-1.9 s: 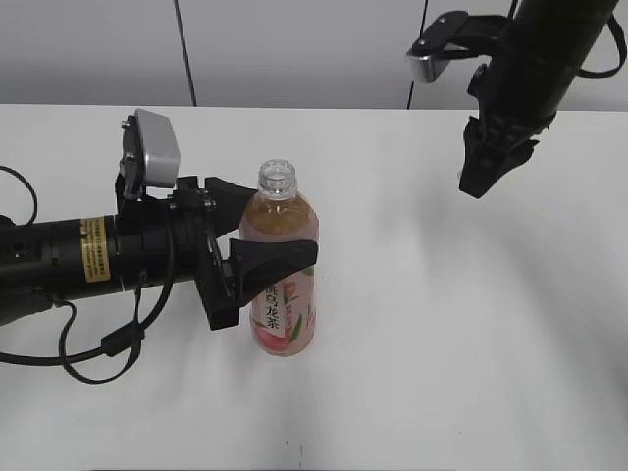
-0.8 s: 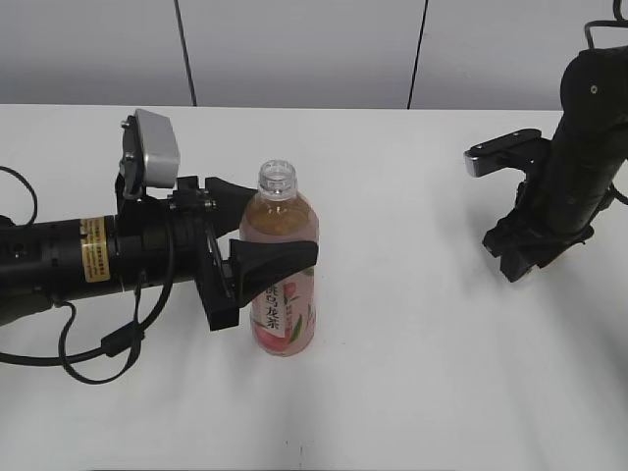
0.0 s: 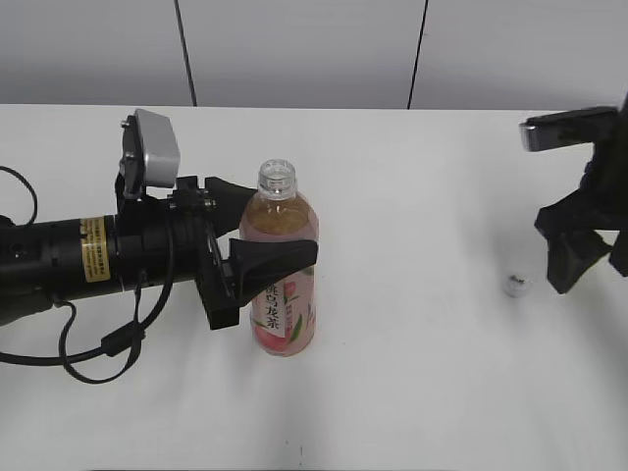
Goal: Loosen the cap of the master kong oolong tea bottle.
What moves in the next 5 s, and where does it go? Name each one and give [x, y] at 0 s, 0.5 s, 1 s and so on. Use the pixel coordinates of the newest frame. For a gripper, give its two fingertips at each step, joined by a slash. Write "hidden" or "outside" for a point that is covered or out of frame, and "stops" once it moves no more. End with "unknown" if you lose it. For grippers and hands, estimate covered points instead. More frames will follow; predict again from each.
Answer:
robot's left gripper: [294, 213]/[311, 248] [294, 213]/[311, 248] [293, 213]/[311, 247] [293, 213]/[311, 247] [292, 211]/[310, 245] [293, 209]/[311, 244] [292, 200]/[314, 245] [289, 195]/[313, 238] [286, 179]/[312, 221] [285, 165]/[311, 208] [275, 105]/[303, 146]
robot's right gripper: [559, 290]/[610, 274] outside outside outside stops

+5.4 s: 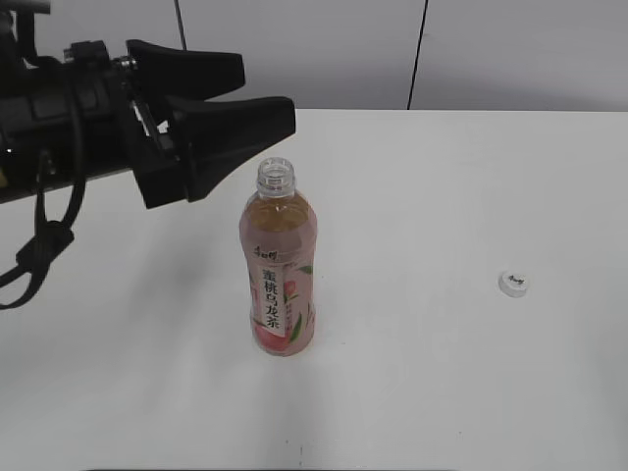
robot's left gripper: [250, 75]/[283, 110] [212, 41]/[247, 73] [185, 18]/[216, 55] outside [12, 51]/[71, 45] outside/[18, 170] outside stops

